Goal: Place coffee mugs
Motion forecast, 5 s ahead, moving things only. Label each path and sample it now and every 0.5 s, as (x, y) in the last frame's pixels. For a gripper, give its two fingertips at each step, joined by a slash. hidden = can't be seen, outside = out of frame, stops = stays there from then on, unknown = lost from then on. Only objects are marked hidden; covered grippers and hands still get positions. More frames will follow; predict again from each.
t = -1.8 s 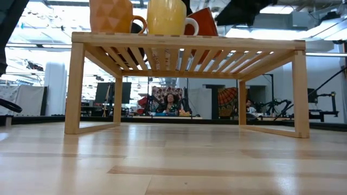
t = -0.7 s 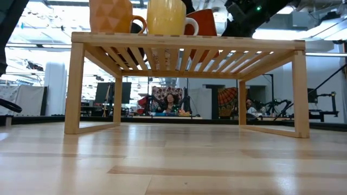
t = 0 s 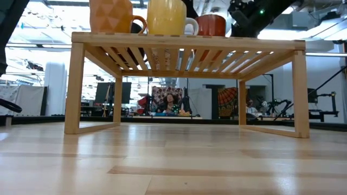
robot's left gripper: (202, 17)/(203, 17) outside outside outside outside outside (118, 2)/outside outside outside outside outside
robot's right gripper: (220, 51)/(222, 52) (228, 45)/(230, 46) (237, 40)/(239, 41) (234, 45)/(234, 46) (220, 52)/(220, 52) (216, 53)/(216, 53) (233, 25)/(233, 27) (233, 20)/(233, 22) (228, 16)/(228, 22) (232, 3)/(231, 11) outside

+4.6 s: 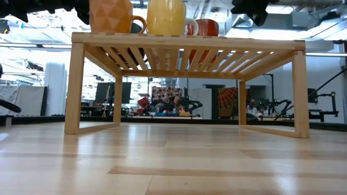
robot's right gripper: (233, 4)/(231, 12) outside outside outside outside outside outside outside outside outside outside

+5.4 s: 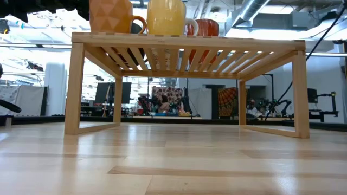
green and white patterned mug: hidden hidden (303, 26) hidden hidden hidden hidden (229, 22) (220, 22) stops
robot's right gripper: outside outside outside outside outside outside (241, 7)/(241, 8) (239, 7)/(237, 10) (232, 5)/(230, 11) (236, 2)/(233, 8) outside

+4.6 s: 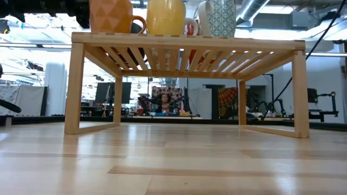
robot's left gripper: outside outside (113, 1)/outside outside (87, 5)/(87, 5) (85, 12)/(85, 12) (89, 16)/(89, 16) (91, 27)/(91, 27) (91, 27)/(91, 27) (91, 27)/(91, 27) (91, 32)/(91, 32)
robot's right gripper: outside/(229, 1) outside outside outside outside outside (241, 3)/(241, 3) (252, 15)/(252, 15) (254, 35)/(254, 35) (265, 38)/(265, 38) (268, 50)/(268, 51)

